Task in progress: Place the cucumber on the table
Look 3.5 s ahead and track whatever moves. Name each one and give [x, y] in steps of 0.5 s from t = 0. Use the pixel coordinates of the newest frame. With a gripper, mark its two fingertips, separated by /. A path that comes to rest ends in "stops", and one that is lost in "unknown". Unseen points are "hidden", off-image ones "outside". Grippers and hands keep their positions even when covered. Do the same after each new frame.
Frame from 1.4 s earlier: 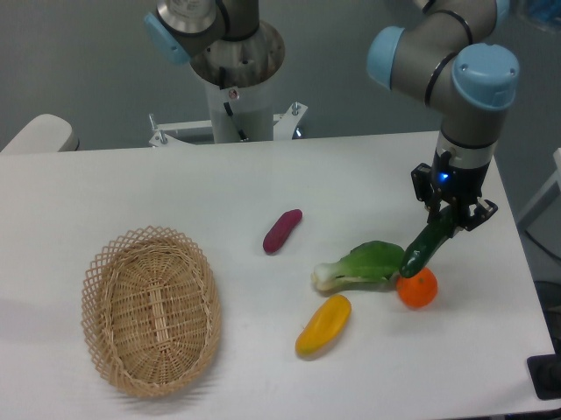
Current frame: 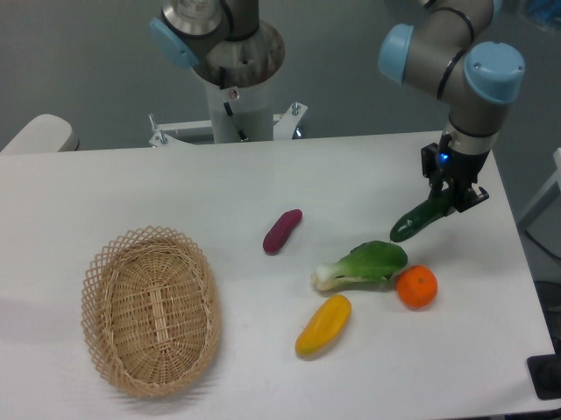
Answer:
dark green cucumber: [422, 217] [385, 211] [372, 211] [359, 212] [356, 214] [360, 215] stops
gripper: [446, 209]/[438, 201] [412, 207]/[407, 198] [373, 207]/[369, 198] [373, 208]/[368, 198] [384, 217]/[370, 191] [404, 221]/[378, 186] [435, 224]/[393, 196] [451, 233]/[401, 210]

